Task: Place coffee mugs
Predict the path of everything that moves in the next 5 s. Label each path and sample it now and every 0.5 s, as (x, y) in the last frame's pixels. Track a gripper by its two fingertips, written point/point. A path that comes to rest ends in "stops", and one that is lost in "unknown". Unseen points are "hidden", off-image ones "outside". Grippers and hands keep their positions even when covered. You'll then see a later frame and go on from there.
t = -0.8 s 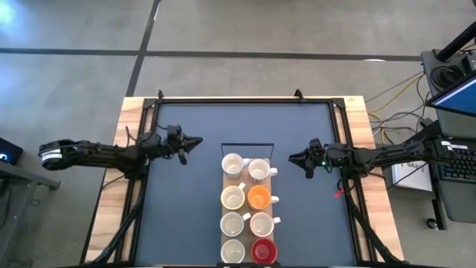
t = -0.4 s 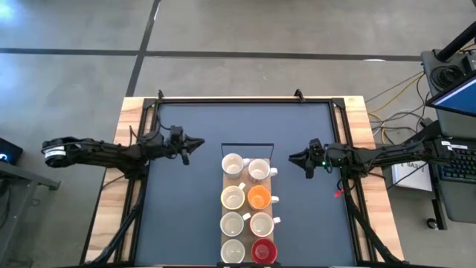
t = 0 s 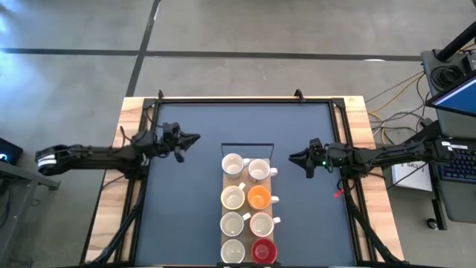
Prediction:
robot's left gripper: (200, 137)/(200, 137) (182, 128)/(182, 128) (164, 125)/(164, 125) (157, 125)/(157, 125) (155, 125)/(155, 125) (161, 127)/(161, 127) stops
robot's right gripper: (288, 157)/(289, 155) (293, 153)/(293, 151) (303, 147)/(302, 144) (311, 143)/(309, 141) stops

